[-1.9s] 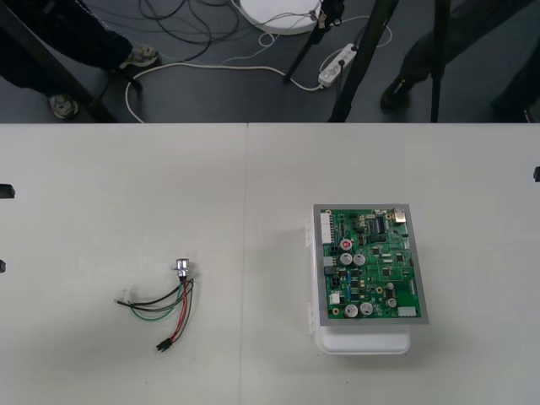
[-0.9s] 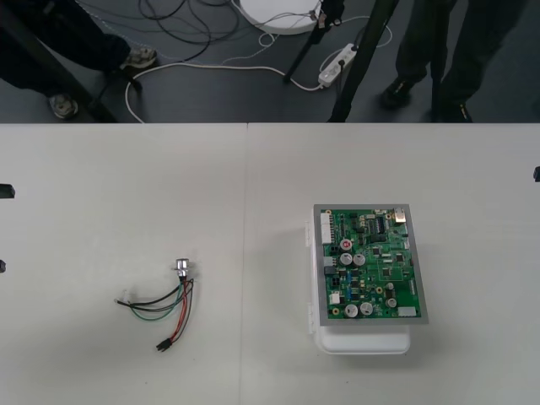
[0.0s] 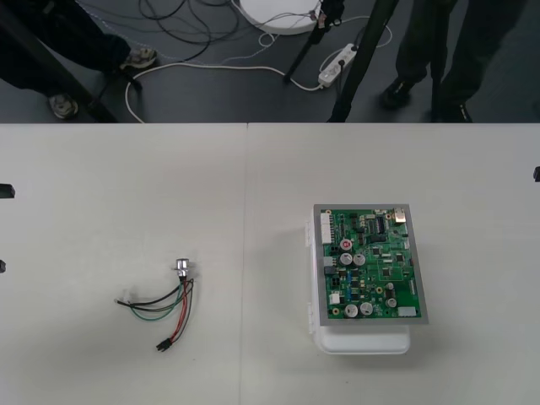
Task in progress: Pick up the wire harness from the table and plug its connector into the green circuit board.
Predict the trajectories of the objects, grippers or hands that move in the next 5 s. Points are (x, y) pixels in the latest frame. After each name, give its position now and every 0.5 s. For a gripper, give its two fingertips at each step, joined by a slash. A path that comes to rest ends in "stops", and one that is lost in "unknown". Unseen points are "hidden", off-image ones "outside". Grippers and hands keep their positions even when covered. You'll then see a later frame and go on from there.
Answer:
robot's left gripper: outside/(7, 197) (2, 267)/(12, 202) (10, 272)/(20, 209) (16, 272)/(28, 210) (37, 289)/(60, 231) (68, 284)/(98, 239) (103, 276)/(136, 245) (144, 262)/(179, 252) (149, 243)/(182, 241) (154, 263)/(184, 266) (167, 263)/(195, 265)
robot's right gripper: outside/(535, 175) outside/(535, 176) outside/(535, 176) outside/(532, 188) outside/(525, 195) (530, 266)/(516, 201) (514, 273)/(505, 204) (506, 278)/(503, 205) (494, 298)/(484, 224) (491, 290)/(480, 218) (495, 283)/(479, 213)

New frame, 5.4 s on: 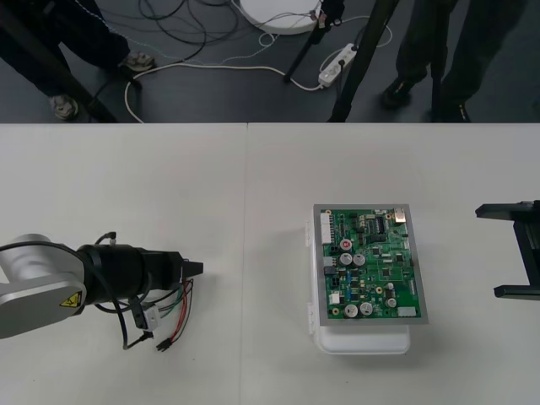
wire harness with metal button: (165, 303) (164, 302) (164, 302) (160, 299) (142, 284) (124, 268) (115, 257) (120, 253) (135, 252) (153, 240) (175, 219)
robot's left gripper: (166, 270)/(194, 273) (169, 270)/(188, 272) (172, 270)/(183, 271) (172, 270)/(182, 271) (161, 255)/(172, 255) (124, 227)/(135, 222) (105, 224)/(114, 215) (103, 220)/(108, 207) (116, 230)/(117, 213) (138, 227)/(135, 210) (155, 212)/(151, 195)
robot's right gripper: (496, 281)/(480, 211) (497, 280)/(481, 211) (497, 278)/(482, 210) (498, 272)/(484, 204) (499, 271)/(485, 203) (499, 270)/(485, 203) (499, 270)/(485, 202) (500, 267)/(487, 200) (500, 266)/(487, 199) (501, 264)/(488, 197) (502, 262)/(490, 194)

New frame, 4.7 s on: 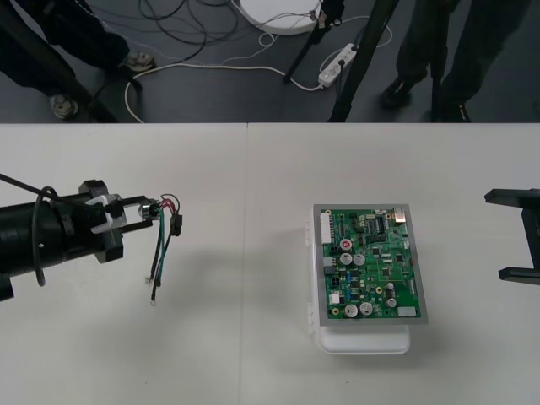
wire harness with metal button: (160, 233) (185, 210) (221, 187) (251, 164) (266, 142) (278, 133) (278, 126) (278, 125) (279, 123) (280, 121) (283, 121)
robot's left gripper: (146, 222)/(142, 205) (163, 201)/(158, 185) (198, 179)/(192, 163) (223, 161)/(216, 146) (239, 150)/(229, 136) (249, 140)/(238, 126) (248, 133)/(236, 120) (248, 132)/(236, 118) (248, 131)/(236, 118) (251, 129)/(240, 115) (255, 128)/(243, 114)
robot's right gripper: (501, 264)/(489, 196) (502, 262)/(490, 194) (504, 259)/(488, 191) (504, 258)/(488, 191) (505, 258)/(488, 191) (509, 232)/(486, 171) (487, 202)/(478, 148) (440, 169)/(453, 126) (421, 126)/(446, 98) (392, 119)/(426, 102) (346, 115)/(385, 104)

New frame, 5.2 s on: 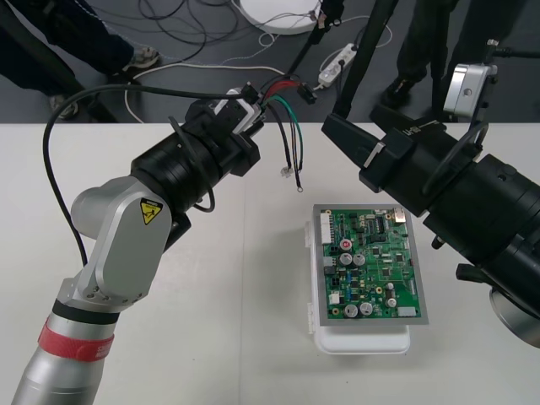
robot's left gripper: (256, 127)/(244, 114) (257, 126)/(244, 113) (256, 126)/(244, 113) (257, 125)/(245, 112) (256, 125)/(244, 112) (256, 125)/(243, 111) (255, 125)/(243, 111) (255, 125)/(243, 111) (255, 125)/(243, 111) (258, 127)/(240, 107) (268, 135)/(231, 95)
robot's right gripper: (329, 118)/(370, 107) (304, 124)/(348, 104) (301, 120)/(347, 94) (294, 103)/(340, 84) (294, 91)/(341, 73) (287, 98)/(334, 80) (283, 100)/(330, 82) (287, 98)/(325, 84) (305, 92)/(310, 90) stops

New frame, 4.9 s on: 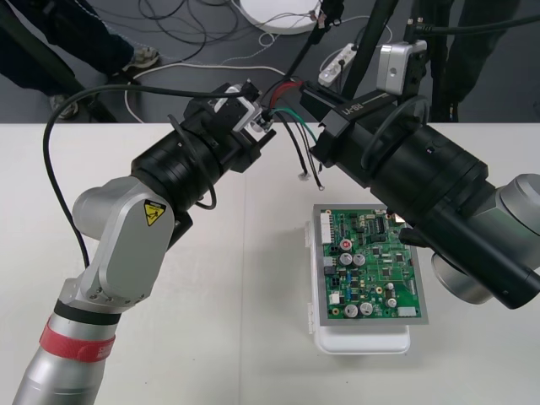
wire harness with metal button: (289, 123) (294, 120) (300, 115) (324, 113) (351, 127) (373, 153) (384, 170) (373, 179) (362, 189) (351, 197) (335, 199)
robot's left gripper: (267, 135)/(230, 95) (270, 135)/(232, 95) (260, 150)/(223, 114) (228, 184)/(193, 147) (198, 189)/(168, 153) (201, 203)/(182, 159) (211, 204)/(202, 149) (242, 222)/(240, 160) (257, 224)/(257, 159) (273, 227)/(273, 159) (280, 219)/(281, 149)
robot's right gripper: (306, 91)/(311, 89) (307, 91)/(312, 89) (319, 81)/(324, 79) (351, 79)/(355, 76) (382, 96)/(386, 92) (416, 124)/(418, 119) (433, 149)/(434, 143) (457, 171)/(456, 164) (426, 171)/(425, 165) (401, 171)/(400, 164) (378, 170)/(378, 163)

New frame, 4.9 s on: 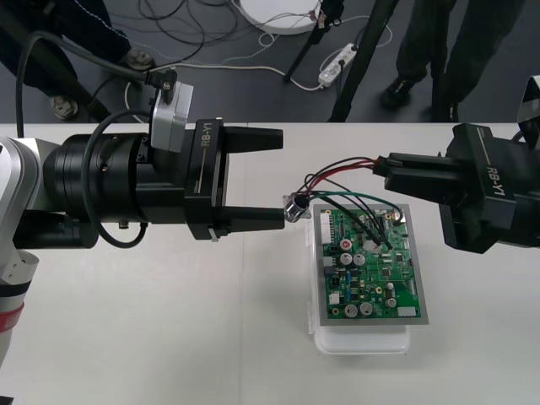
wire harness with metal button: (341, 198) (310, 204) (309, 205) (301, 206) (296, 204) (295, 200) (293, 198) (290, 196) (287, 196) (285, 205) (283, 204)
robot's left gripper: (279, 220)/(280, 150) (281, 219)/(283, 148) (291, 225)/(292, 154) (291, 214)/(292, 158) (291, 213)/(292, 156) (291, 211)/(293, 154) (293, 210)/(296, 152) (300, 214)/(302, 156) (299, 207)/(302, 160) (301, 178)/(301, 175) (301, 178)/(301, 175)
robot's right gripper: (386, 171)/(386, 164) (350, 179)/(350, 173) (342, 183)/(343, 176) (333, 184)/(334, 177) (329, 183)/(330, 175) (326, 180)/(327, 173) (325, 173)/(326, 165) (321, 173)/(323, 165) stops

